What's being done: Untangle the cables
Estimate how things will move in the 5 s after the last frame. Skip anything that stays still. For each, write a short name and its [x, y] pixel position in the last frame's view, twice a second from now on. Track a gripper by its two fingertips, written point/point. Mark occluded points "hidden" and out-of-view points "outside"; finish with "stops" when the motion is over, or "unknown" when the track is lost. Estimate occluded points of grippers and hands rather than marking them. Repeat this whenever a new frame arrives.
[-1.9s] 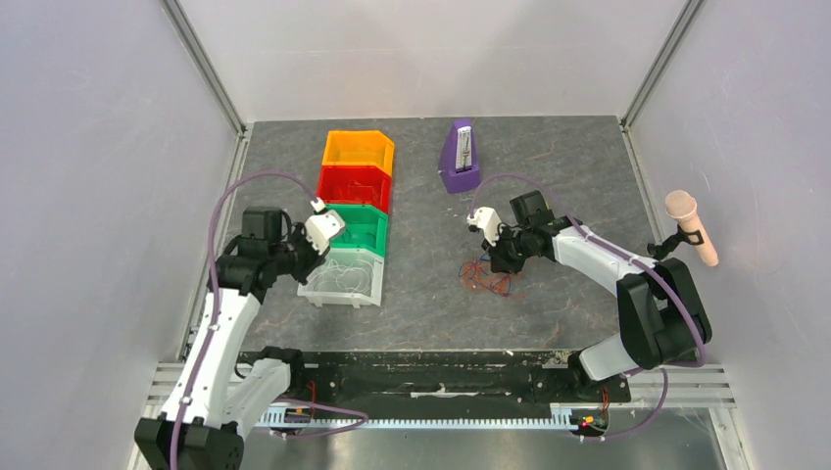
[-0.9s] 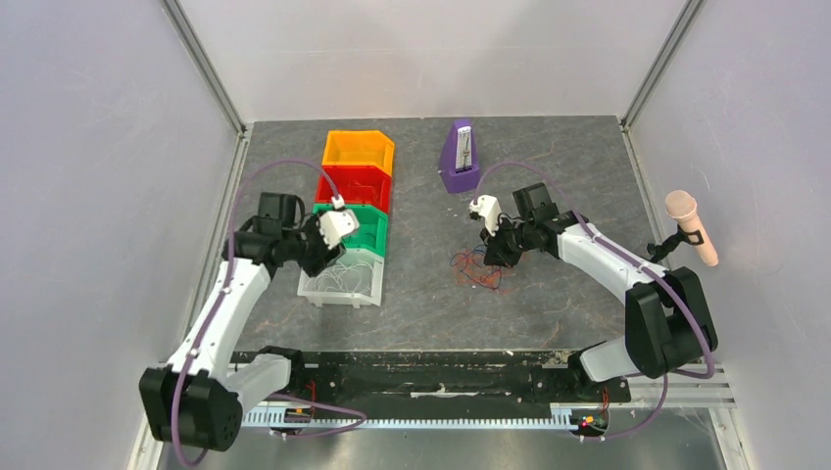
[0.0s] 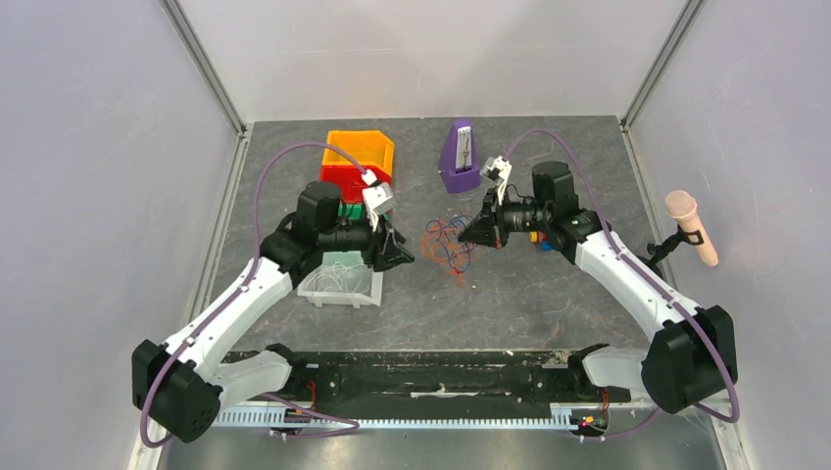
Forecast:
orange cable: [443, 249] [447, 244] [427, 229] [375, 182] [378, 138] [360, 136] [360, 149] stops
orange cable: [449, 256] [454, 251] [471, 248] [500, 267] [500, 268] [499, 269] [499, 271] [492, 265] [472, 239] [457, 233] [454, 238]
red cable: [451, 247] [454, 243] [475, 245] [501, 265] [501, 265] [501, 267] [502, 268] [497, 260] [479, 235] [469, 226] [461, 226]
blue cable: [454, 239] [457, 236] [473, 238] [500, 261] [500, 262] [500, 264] [501, 265] [495, 255] [479, 227] [471, 216] [462, 219]
robot's left gripper: [407, 241]/[414, 257] [429, 240]/[429, 240] [398, 226]/[398, 226] [370, 163]/[370, 163] [366, 104]/[366, 104] [354, 110]/[354, 110] [352, 133]/[352, 133] [339, 139]/[354, 146] [351, 144]/[364, 157] [416, 225]/[426, 241] [422, 234]/[433, 249]
robot's right gripper: [459, 237]/[459, 236] [460, 235]/[460, 234] [483, 233]/[483, 233] [509, 260]/[511, 258] [507, 262]/[507, 262] [506, 260]/[506, 259] [507, 263]/[507, 263] [501, 254]/[501, 254] [482, 229]/[483, 228] [470, 214]/[471, 214] [465, 216]/[465, 215]

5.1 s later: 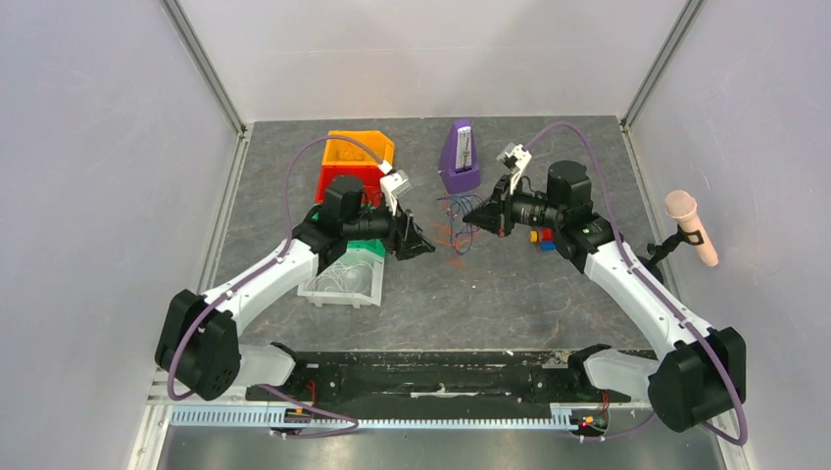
orange cable: [453, 239] [462, 240] [468, 235] [450, 225] [433, 210] [420, 179] [407, 149] [315, 94] [265, 58] [303, 69] [336, 90]
red cable: [460, 226] [465, 225] [477, 222] [482, 214] [490, 210] [506, 213] [521, 215] [530, 248] [530, 268] [519, 263] [516, 261]
blue cable: [461, 219] [466, 217] [479, 212] [487, 206] [496, 203] [508, 207] [520, 211] [526, 244] [530, 262] [518, 257] [516, 255]
robot's left gripper: [423, 232]/[434, 247] [437, 236]/[438, 236] [426, 222]/[437, 231] [452, 230]/[452, 230] [380, 215]/[380, 215] [362, 193]/[362, 193] [331, 99]/[331, 99] [309, 46]/[309, 46] outside [283, 29]/[283, 29] [321, 60]/[321, 60]
robot's right gripper: [464, 216]/[464, 216] [465, 218]/[465, 217] [476, 212]/[477, 212] [473, 216]/[473, 215] [512, 207]/[512, 206] [543, 216]/[543, 216] [547, 231]/[547, 230] [540, 242]/[540, 242] [540, 252]/[541, 252] [530, 246]/[531, 246] [530, 245]/[530, 244]

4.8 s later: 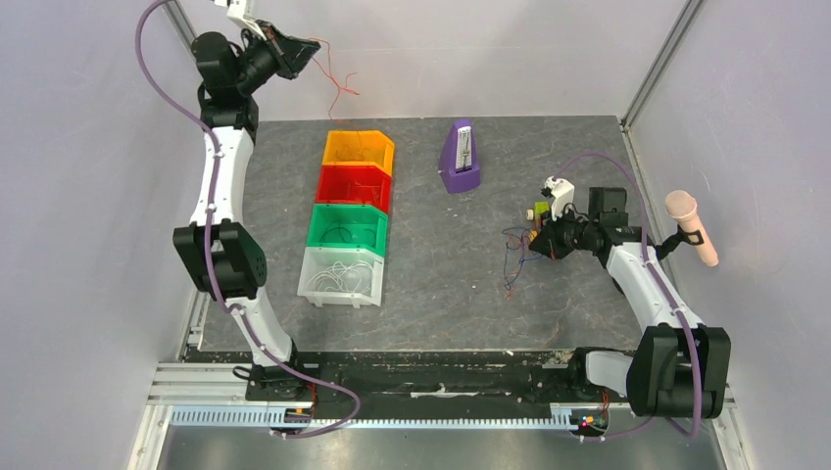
orange cable: [336, 81] [337, 105] [337, 129] [347, 147] [357, 154] stops
red cable: [515, 261] [516, 260] [518, 259] [518, 258] [517, 256] [510, 251] [490, 240] [470, 230] [462, 229] stops
blue cable: [515, 256] [516, 255] [518, 254] [518, 253] [517, 252] [510, 247] [490, 239] [470, 230] [462, 229] stops
robot's left gripper: [317, 43]/[317, 43] [331, 99]/[331, 99] [341, 124]/[341, 124] [347, 137]/[347, 137] [356, 153]/[356, 153] [346, 134]/[360, 143] [352, 141]/[367, 156] [405, 215]/[411, 222] [438, 215]/[443, 223] [449, 232]/[453, 239] [456, 250]/[457, 252]
robot's right gripper: [530, 245]/[530, 245] [530, 244]/[531, 244] [530, 242]/[531, 242] [532, 242]/[532, 242] [532, 241]/[532, 240] [527, 240]/[527, 240] [503, 230]/[503, 229] [478, 213]/[479, 212] [466, 216]/[466, 215] stops

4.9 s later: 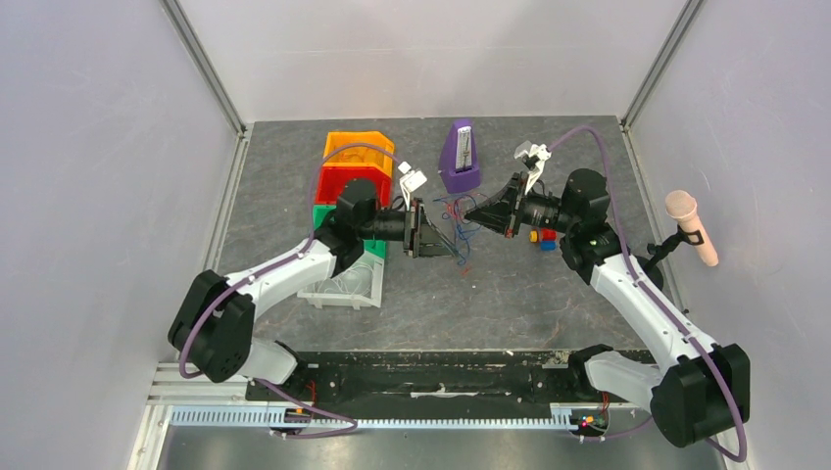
red cable: [458, 229] [462, 225] [465, 220] [482, 232] [513, 258] [482, 238] [474, 230] [476, 224] [470, 210] [460, 194] [451, 178]
blue cable: [460, 227] [470, 223] [477, 223] [497, 237] [527, 268] [497, 251] [483, 235] [479, 231] [479, 226] [478, 219] [477, 212]
robot's left gripper: [456, 249]/[458, 252] [413, 238]/[413, 238] [376, 233]/[376, 233] [353, 192]/[353, 192] [321, 139]/[321, 139] [395, 209]/[402, 227] [429, 237]/[430, 262] [448, 256]/[448, 259] [433, 224]/[433, 224] [418, 133]/[418, 133] [414, 131]/[414, 131]
robot's right gripper: [465, 213]/[465, 213] [494, 213]/[494, 212] [519, 216]/[520, 215] [532, 229]/[532, 228] [542, 243]/[542, 243] [515, 224]/[515, 223] [493, 209]/[493, 208] [491, 203]/[492, 202] [495, 235]/[496, 234] [503, 258]/[503, 258] [477, 232]/[495, 209]

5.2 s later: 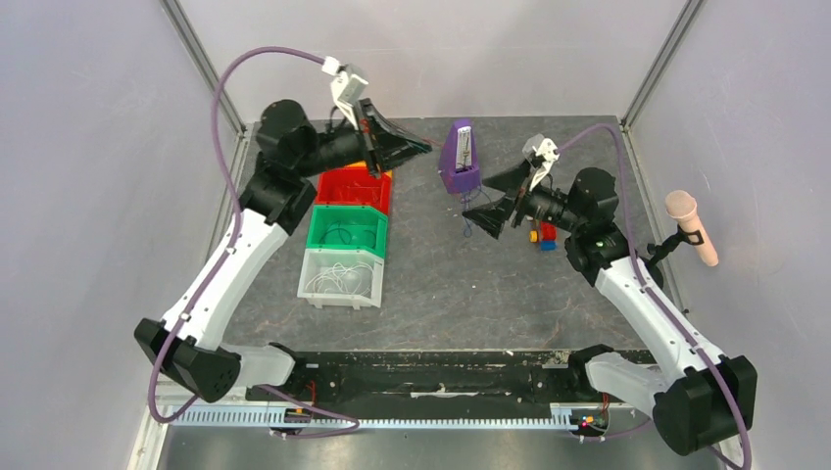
red cable: [448, 173] [466, 204] [445, 192] [425, 181] [415, 176] [415, 189] [417, 202] [423, 223] [424, 236] [419, 240] [413, 243]
blue cable: [476, 210] [464, 251] [464, 261] [464, 270] stops
robot's left gripper: [433, 146]/[433, 146] [468, 166]/[468, 166] [430, 95]/[430, 95] [415, 135]/[415, 135] [430, 145]/[430, 145] [439, 148]/[439, 148] [437, 158]/[441, 157] [415, 176]/[423, 205] [423, 181]/[426, 210] [427, 193]/[428, 211] [430, 202]/[430, 202]
robot's right gripper: [463, 210]/[482, 181] [452, 213]/[456, 207] [460, 277]/[473, 257] [453, 212]/[476, 181] [411, 172]/[434, 136] [415, 161]/[424, 146] [428, 167]/[429, 167] [422, 196]/[423, 195] [416, 212]/[416, 211] stops

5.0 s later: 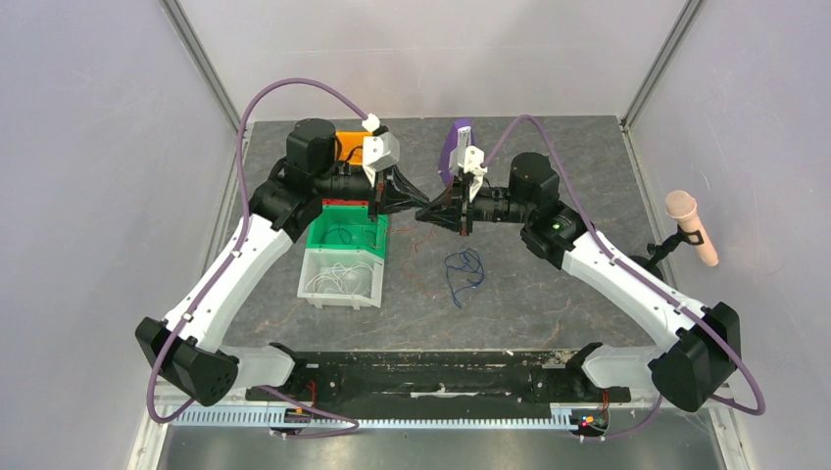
red cable: [413, 241] [385, 208] [356, 175] [348, 179] [352, 190] stops
robot's left gripper: [429, 201]/[429, 201] [388, 150]/[388, 150] [352, 119]/[352, 119] [344, 130]/[344, 130] [329, 172]/[329, 172] [349, 178]/[349, 178] [356, 195]/[356, 195] [353, 194]/[353, 194] [344, 193]/[357, 189] [332, 157]/[351, 152] [342, 162]/[367, 170]
robot's right gripper: [415, 216]/[415, 215] [439, 203]/[455, 173] [446, 207]/[463, 178] [446, 211]/[464, 182] [451, 215]/[469, 186] [453, 219]/[471, 190] [455, 221]/[474, 191] [457, 225]/[475, 197] [459, 227]/[478, 198] [461, 227]/[480, 196] [465, 264]/[480, 238]

